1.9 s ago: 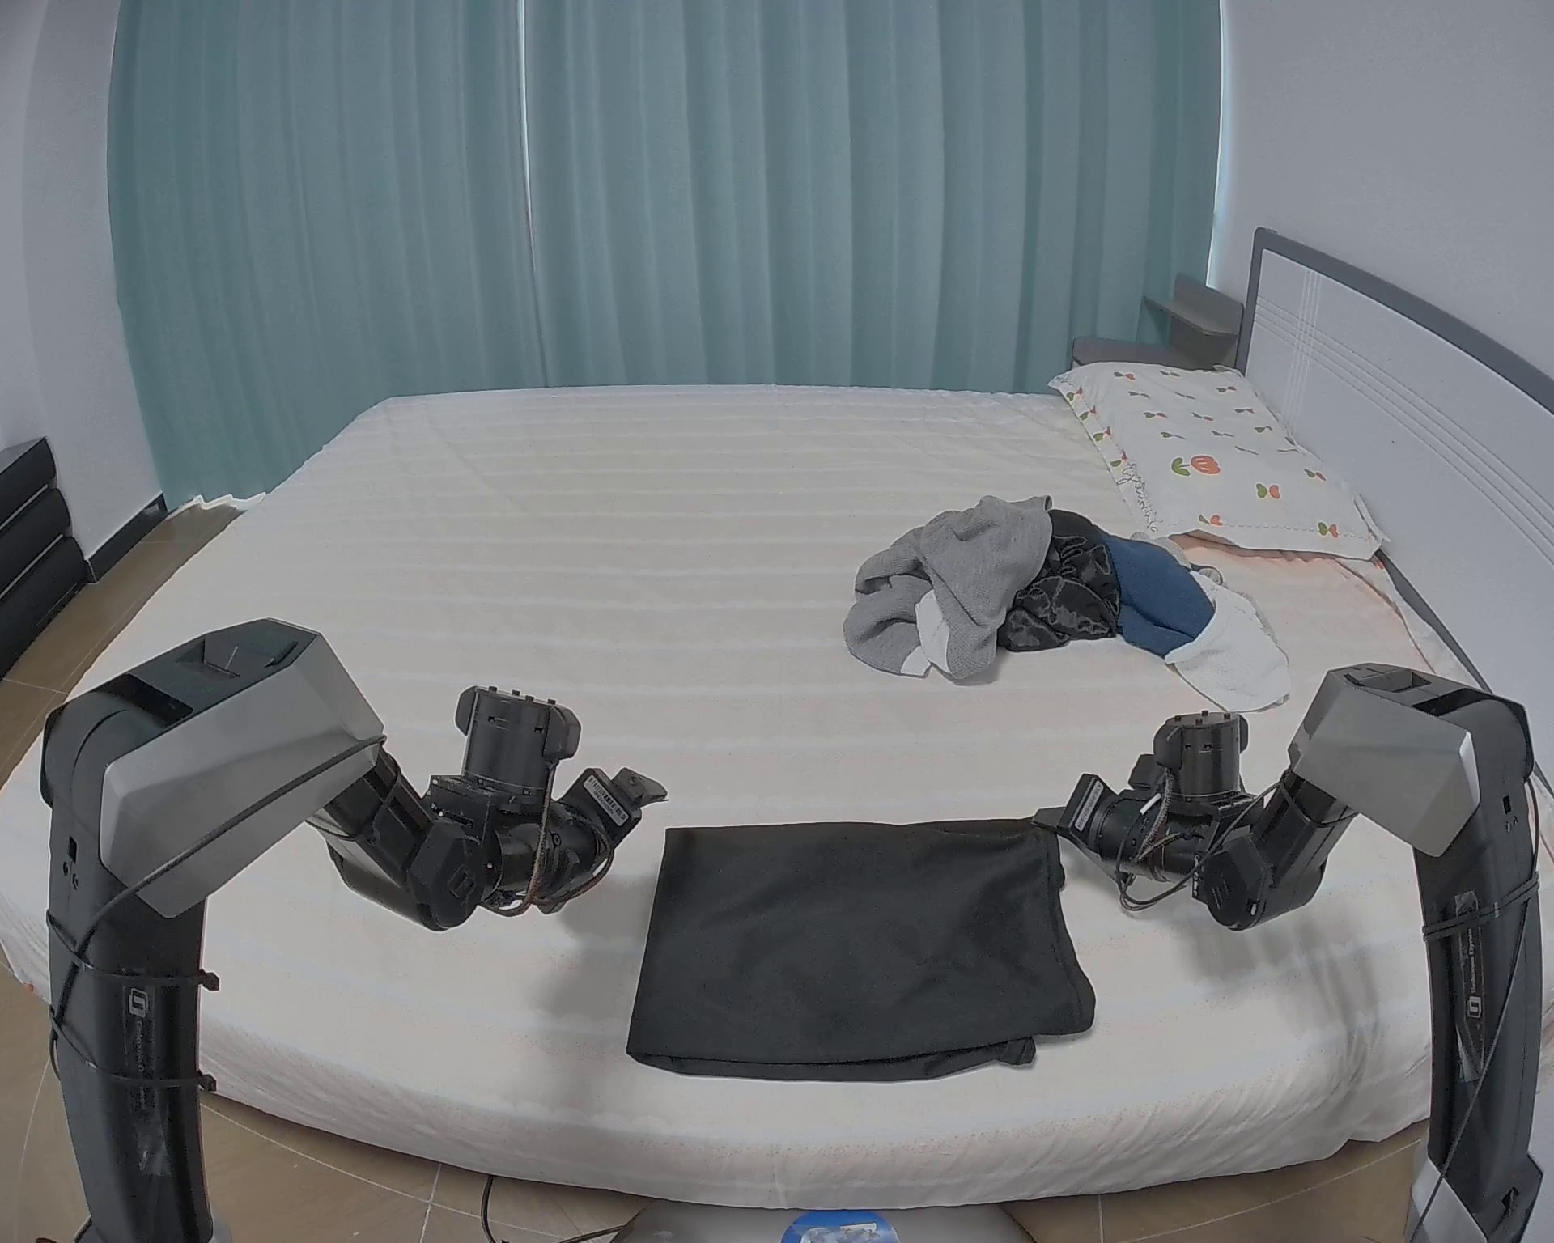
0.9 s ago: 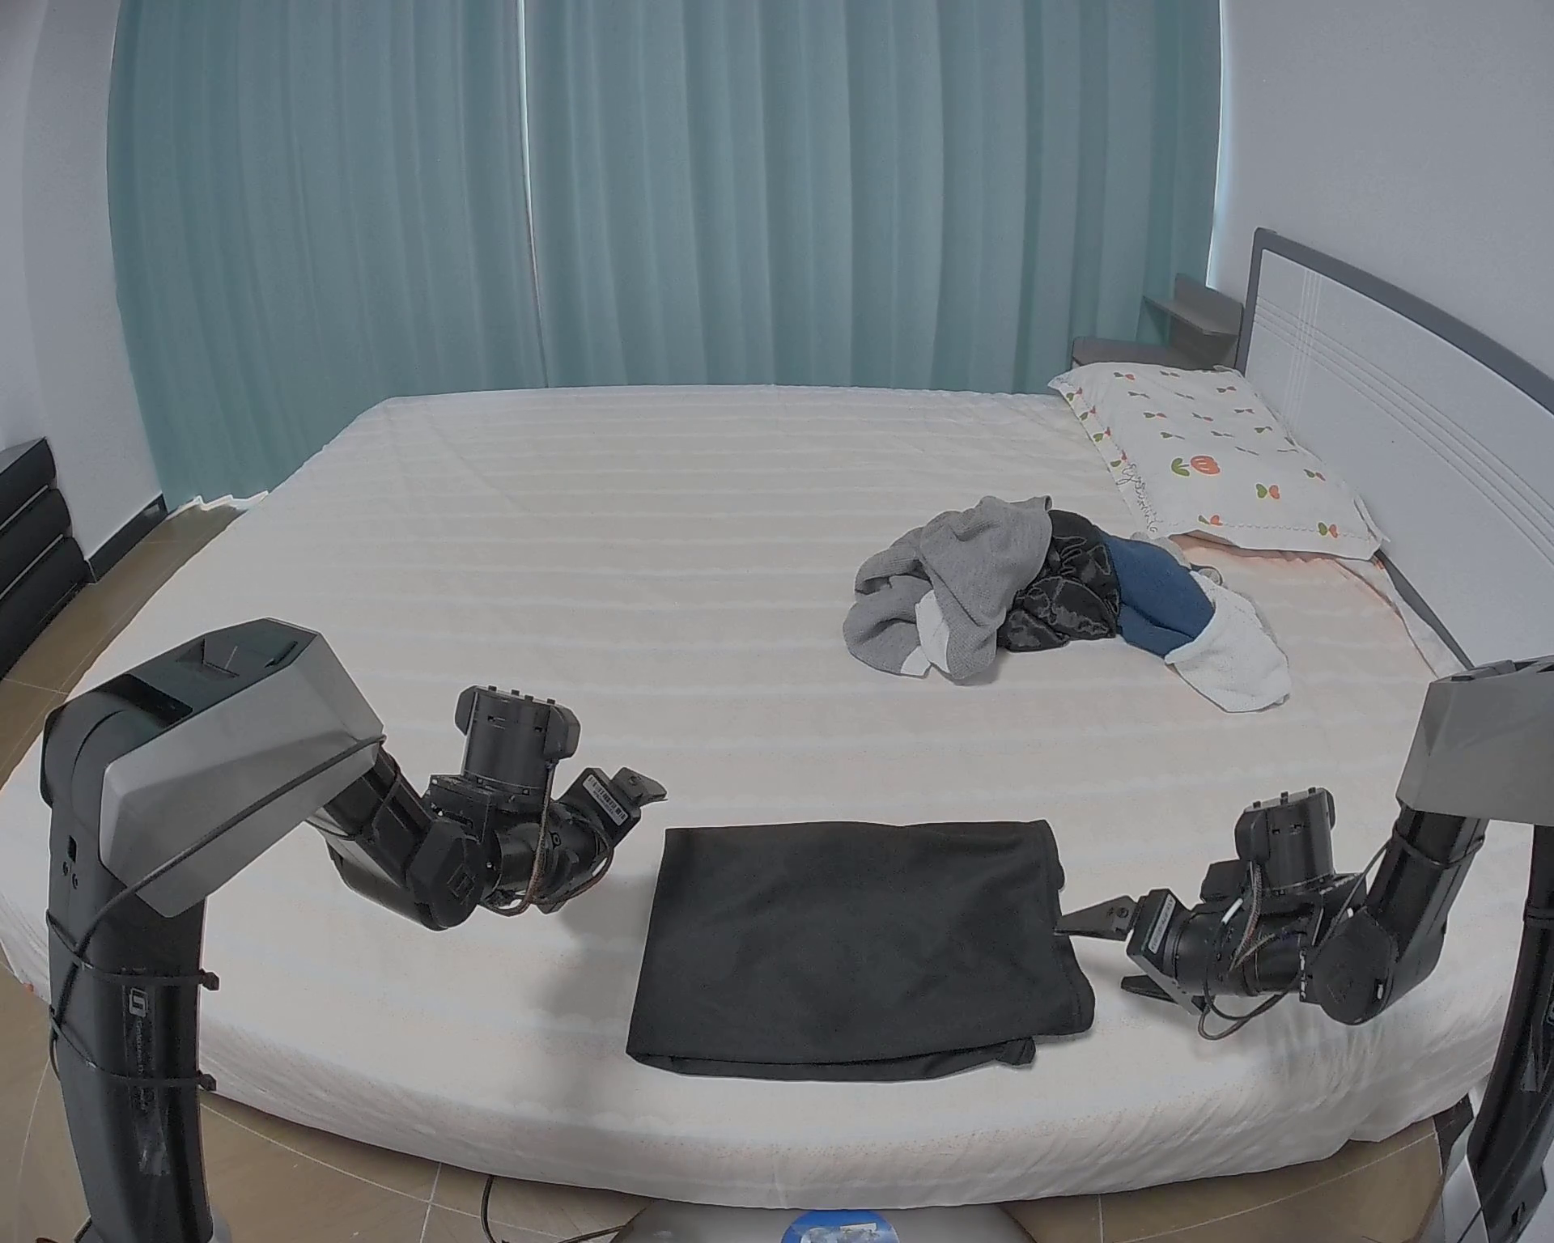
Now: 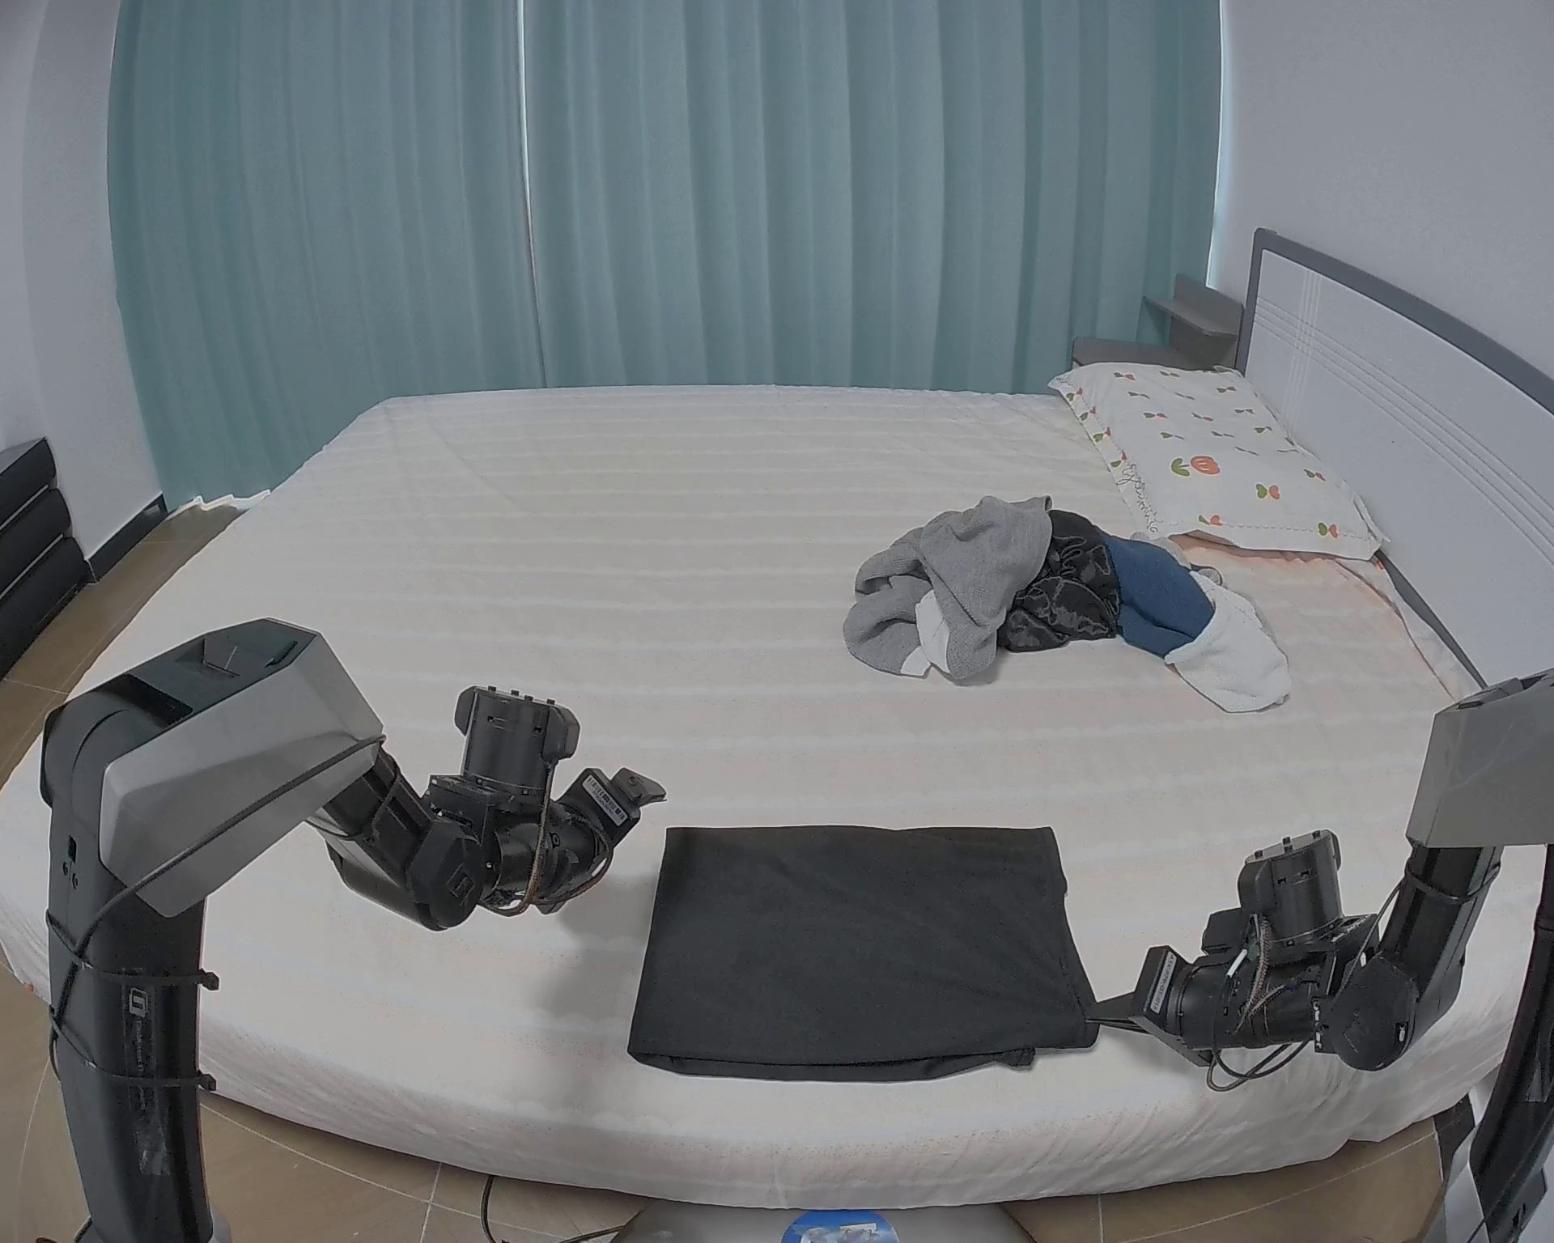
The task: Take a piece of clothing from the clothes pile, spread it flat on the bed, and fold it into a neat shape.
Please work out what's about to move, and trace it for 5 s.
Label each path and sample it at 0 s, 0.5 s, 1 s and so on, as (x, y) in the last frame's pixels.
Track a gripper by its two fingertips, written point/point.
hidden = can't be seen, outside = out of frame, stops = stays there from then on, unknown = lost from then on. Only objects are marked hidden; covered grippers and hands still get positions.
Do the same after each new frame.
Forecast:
black folded garment: (862, 949) (862, 949) (862, 927) (848, 896) (802, 899) (791, 905) (781, 911) stops
robot's left gripper: (588, 872)/(658, 796) (588, 875)/(659, 798) (592, 878)/(664, 801) (595, 869)/(666, 792) (569, 867)/(641, 794) (567, 890)/(650, 842) (576, 898)/(644, 862) (602, 885)/(608, 881) (596, 872)/(602, 869) stops
robot's right gripper: (1095, 1002)/(1099, 1004) (1069, 962)/(1134, 1012) (1098, 901)/(1148, 973) (1099, 882)/(1146, 954) (1100, 851)/(1138, 930) (1096, 857)/(1133, 933) (1096, 864)/(1132, 939) (1096, 865)/(1132, 940) (1096, 867)/(1133, 942) (1096, 866)/(1133, 941) (1084, 871)/(1122, 946)

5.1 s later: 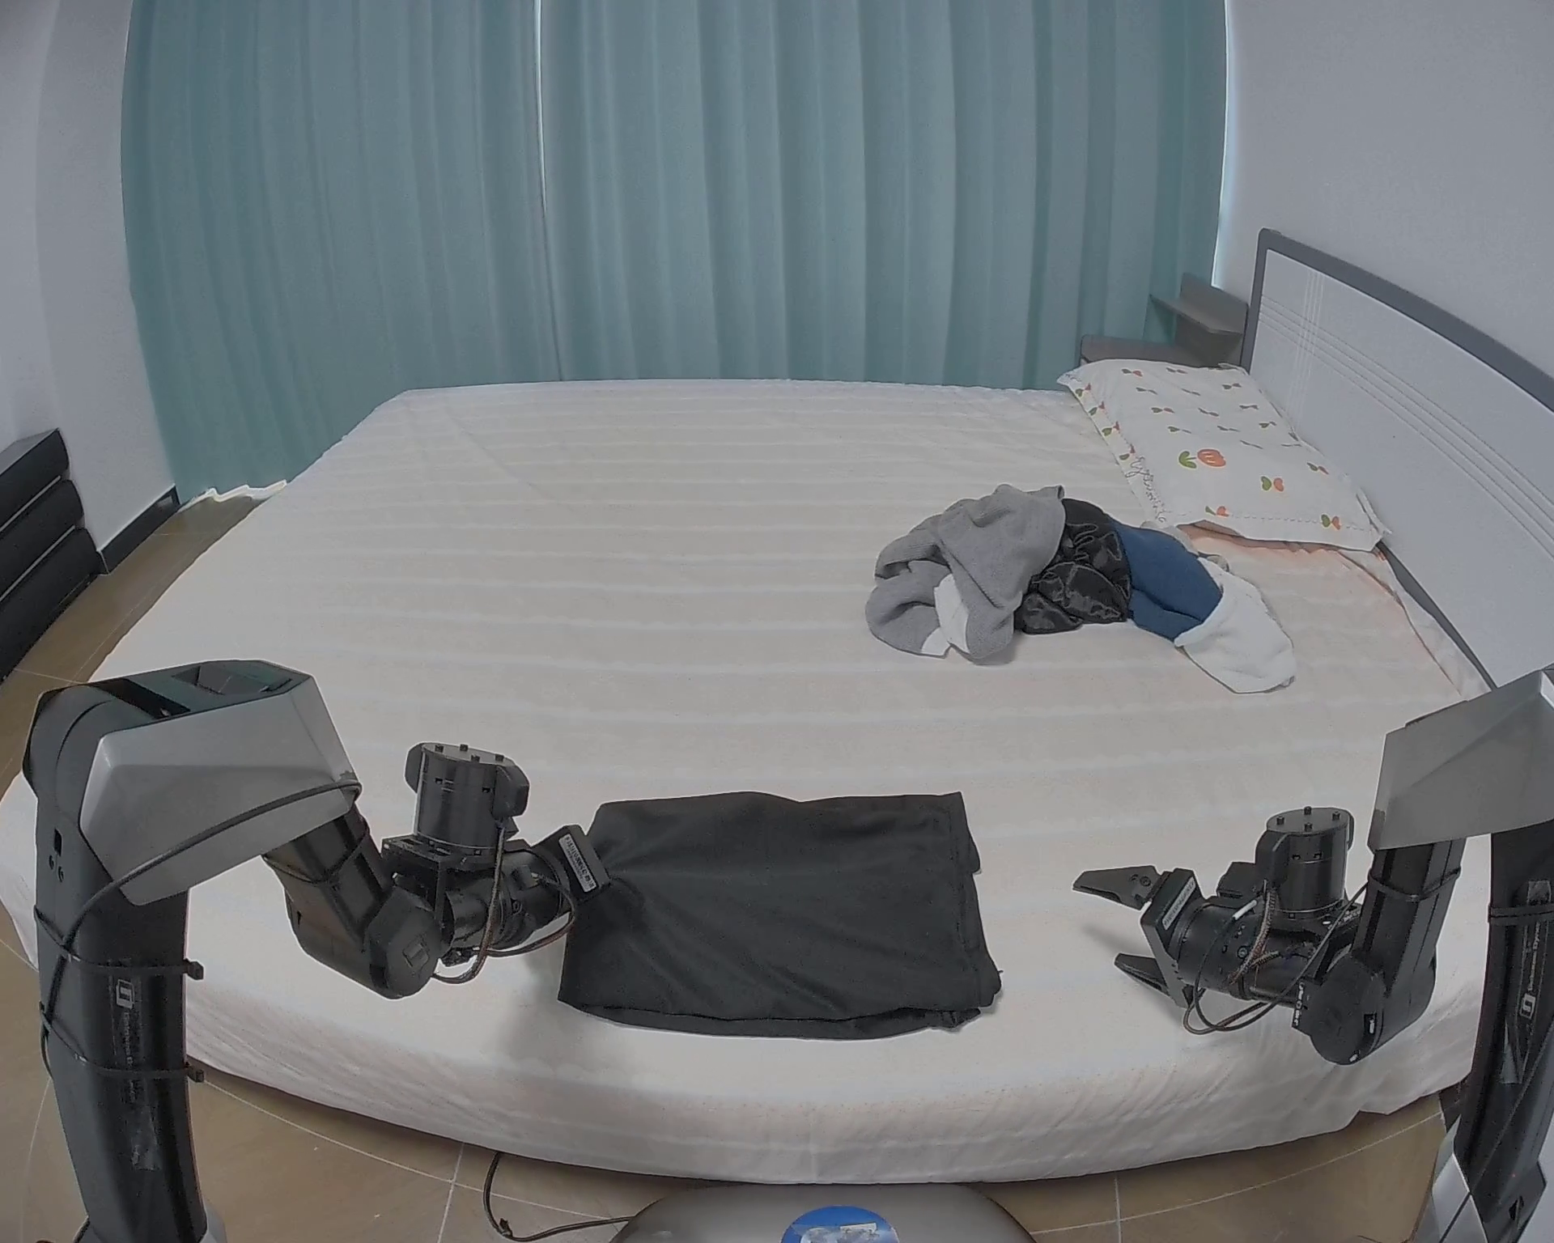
robot's left gripper: (588, 874)/(594, 870) (570, 885)/(576, 881) (563, 881)/(569, 877) (565, 890)/(571, 886) (568, 900)/(588, 885) (536, 920)/(615, 859) (498, 890)/(577, 826) (422, 809)/(508, 735) (213, 723)/(307, 660) (24, 767)/(98, 734) outside
robot's right gripper: (1084, 872)/(1122, 947) (1083, 873)/(1121, 948) (1082, 874)/(1120, 949) (1081, 874)/(1120, 949) (1064, 887)/(1105, 961) (1053, 901)/(1096, 974) (1054, 893)/(1100, 964) (1093, 822)/(1157, 875) (1273, 736)/(1339, 759) (1388, 905)/(1440, 886) (1495, 1013)/outside

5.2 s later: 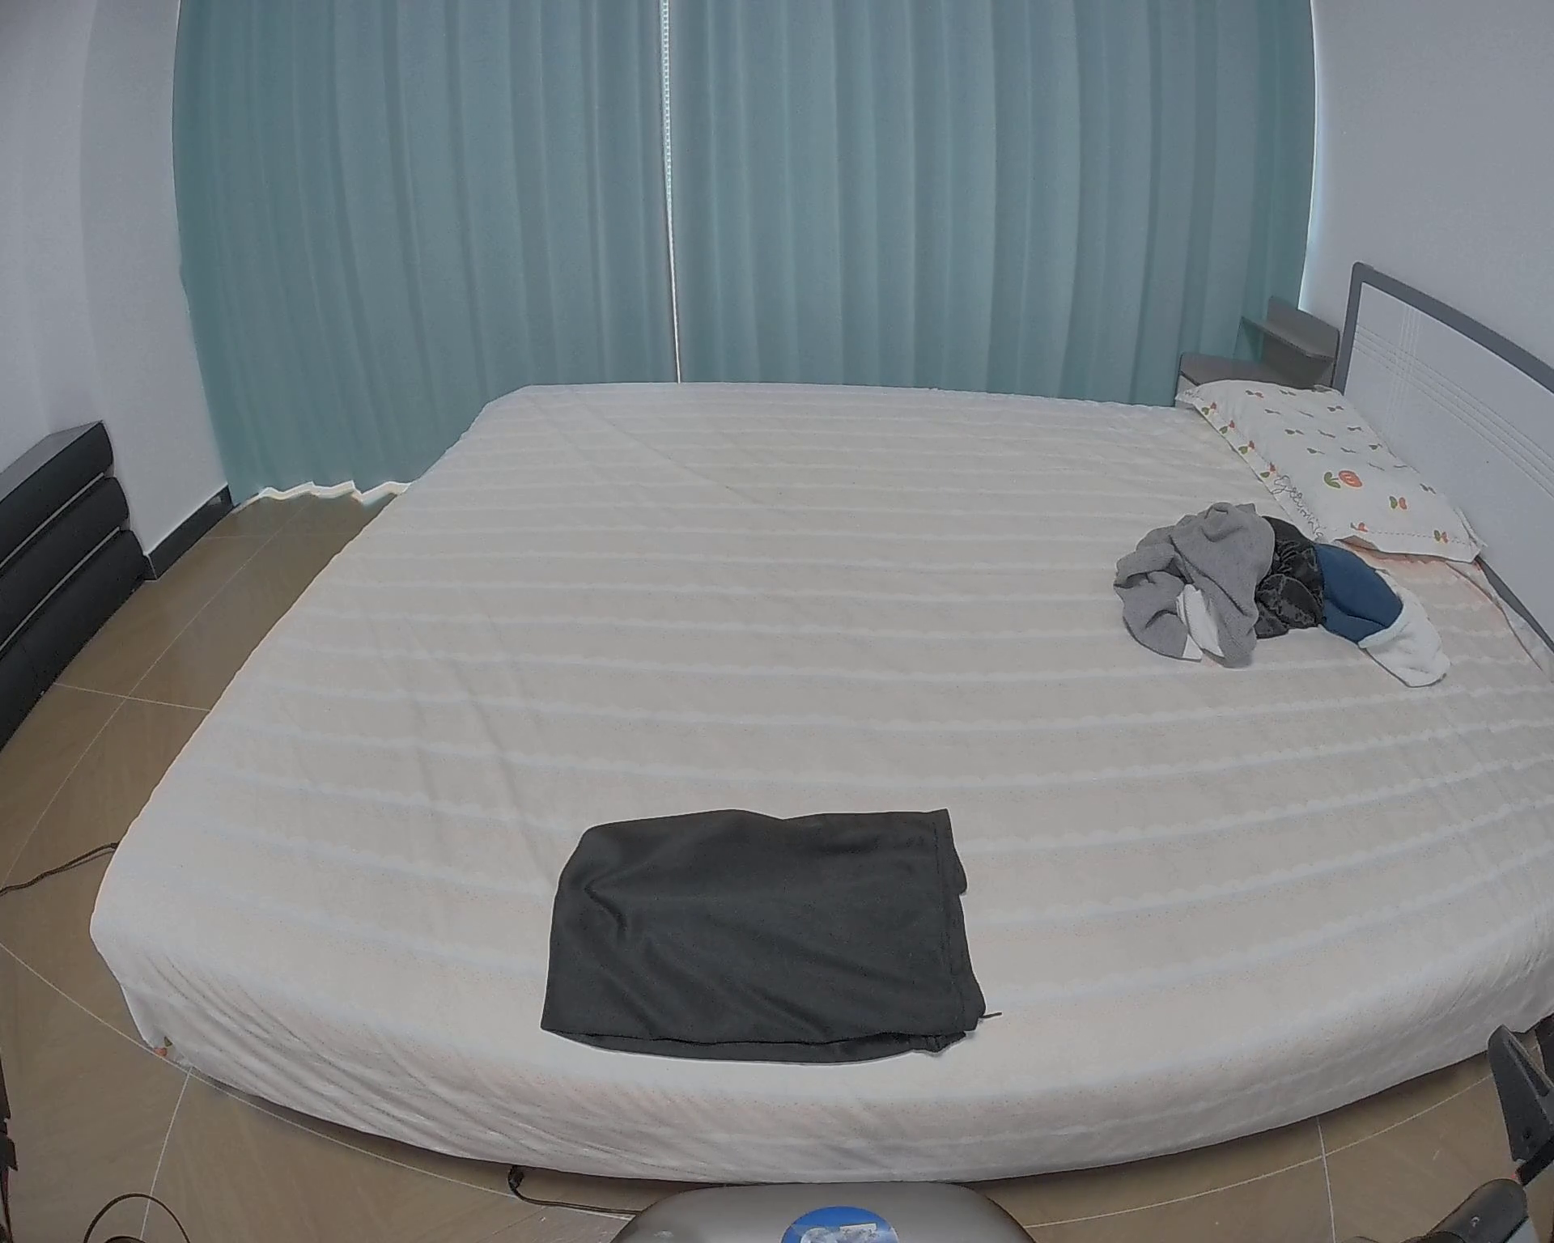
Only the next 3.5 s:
robot's left gripper: outside outside (2, 1002)/(102, 1031) (29, 1012)/(131, 1051) (50, 1022)/(152, 1067) (76, 1035)/(186, 1096) stops
robot's right gripper: (1510, 1016)/outside (1489, 1046)/outside (1468, 1038)/outside (1444, 1062)/(1529, 1005) (1452, 1052)/(1538, 989) stops

